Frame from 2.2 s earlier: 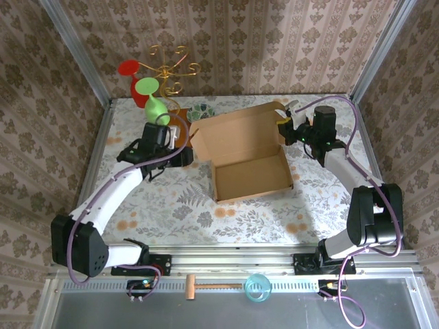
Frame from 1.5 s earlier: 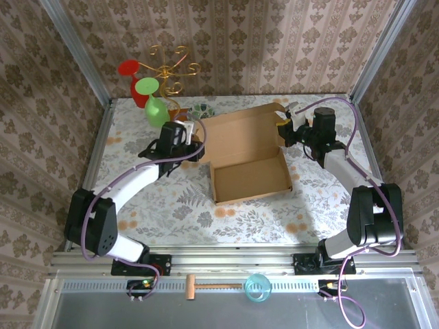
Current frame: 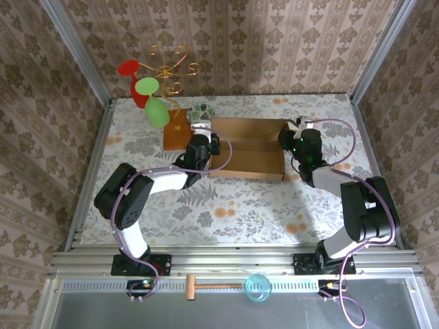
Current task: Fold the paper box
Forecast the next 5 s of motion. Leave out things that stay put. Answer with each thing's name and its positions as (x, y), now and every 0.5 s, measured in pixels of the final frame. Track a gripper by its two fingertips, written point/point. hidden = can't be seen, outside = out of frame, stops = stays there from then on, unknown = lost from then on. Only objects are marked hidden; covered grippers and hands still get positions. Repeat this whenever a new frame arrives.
brown cardboard box: (248, 148) (248, 153) (252, 160) (253, 160) (253, 159) (254, 159) (255, 159) (256, 160) (256, 163) stops
robot's left gripper: (213, 132)/(214, 132) (213, 141)/(213, 141) (216, 145)/(216, 145) (217, 146)/(217, 146) (217, 146)/(217, 146) (216, 147)/(218, 147) (209, 161)/(215, 160) (200, 163)/(207, 160) (211, 166)/(218, 162) (211, 174)/(218, 170) (211, 174)/(219, 171)
robot's right gripper: (282, 129)/(285, 130) (280, 138)/(285, 139) (282, 141)/(293, 145) (293, 153)/(302, 161) (269, 131)/(271, 144) (264, 136)/(264, 136) (269, 154)/(269, 155) (271, 171)/(271, 171) (271, 173)/(271, 173) (270, 180)/(270, 181) (270, 181)/(271, 181)

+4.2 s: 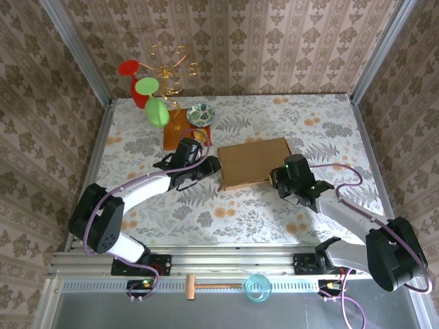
brown cardboard box: (255, 164) (255, 165) (255, 166) (255, 167) (253, 166) (251, 163) (249, 160) (247, 157) (246, 154) (249, 152) (255, 162)
robot's left gripper: (212, 169)/(219, 165) (210, 177)/(218, 174) (215, 173)/(222, 169) (224, 172)/(224, 172) (218, 174)/(218, 174) (216, 176)/(216, 176) (213, 170)/(213, 170) (214, 170)/(214, 170) (215, 168)/(215, 167) (209, 165)/(217, 154) (219, 153)/(236, 170)
robot's right gripper: (270, 176)/(271, 176) (270, 181)/(270, 181) (270, 181)/(271, 182) (272, 182)/(277, 191) (294, 160)/(305, 175) (292, 158)/(302, 175) (283, 153)/(291, 169) (276, 151)/(282, 168) (271, 148)/(273, 161) (279, 142)/(281, 153) (282, 153)/(286, 164)

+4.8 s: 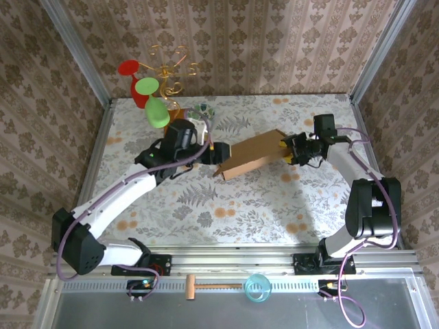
brown cardboard box: (252, 155) (260, 172) (265, 173) (265, 172) (265, 170) (260, 172) (250, 175) (246, 175) stops
robot's left gripper: (214, 149)/(229, 150) (225, 165)/(233, 191) (234, 175)/(238, 202) (238, 172)/(243, 193) (238, 173)/(242, 188) (230, 173)/(234, 186) (220, 174)/(223, 185) (215, 173)/(218, 185) stops
robot's right gripper: (280, 145)/(283, 156) (286, 161)/(291, 172) (288, 159)/(293, 170) (288, 159)/(293, 170) (286, 145)/(294, 163) (298, 122)/(309, 134) (296, 149)/(306, 149) (280, 145)/(288, 141) (280, 147)/(287, 142) (279, 147)/(282, 145) (280, 150)/(280, 150)

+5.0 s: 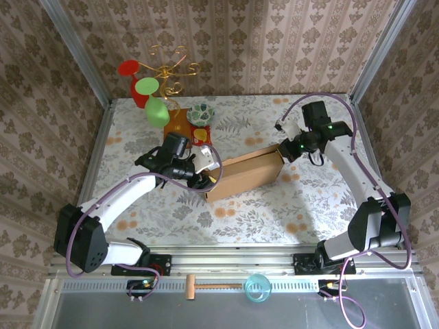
robot's left gripper: (213, 171)/(217, 183) (214, 171)/(217, 182) (214, 170)/(218, 182) (213, 167)/(217, 178) (213, 164)/(218, 175) (206, 151)/(215, 162) (199, 147)/(207, 153) (192, 160)/(198, 163) (197, 159)/(201, 161) (199, 156)/(203, 157) (201, 156)/(201, 157)

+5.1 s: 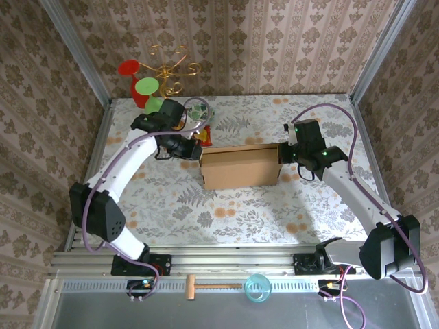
robot's left gripper: (200, 157)/(201, 157) (201, 157)/(201, 157) (201, 160)/(202, 160) (201, 161)/(201, 161) (201, 166)/(201, 166) (203, 167)/(203, 167) stops
robot's right gripper: (280, 150)/(281, 150) (280, 149)/(281, 149) (280, 149)/(280, 149) (280, 150)/(280, 150) (281, 152)/(281, 152) (279, 157)/(286, 157) (282, 152)/(293, 156) (284, 157)/(288, 173) (285, 154)/(286, 170) (285, 157)/(287, 175) (284, 161)/(286, 173)

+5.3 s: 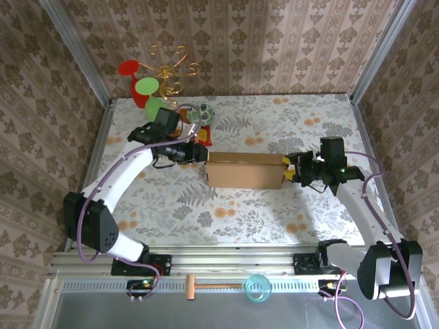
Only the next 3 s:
brown cardboard box: (246, 170) (246, 170) (246, 170) (249, 173) (253, 181) stops
robot's left gripper: (202, 159)/(208, 158) (196, 154)/(202, 151) (204, 164)/(210, 161) (207, 169)/(210, 168) (205, 190)/(210, 190) (165, 163)/(185, 156) (116, 177)/(142, 169)
robot's right gripper: (283, 161)/(285, 171) (283, 161)/(284, 168) (283, 162)/(284, 168) (285, 167)/(287, 174) (296, 196)/(302, 205) (310, 165)/(329, 185) (313, 171)/(338, 178)

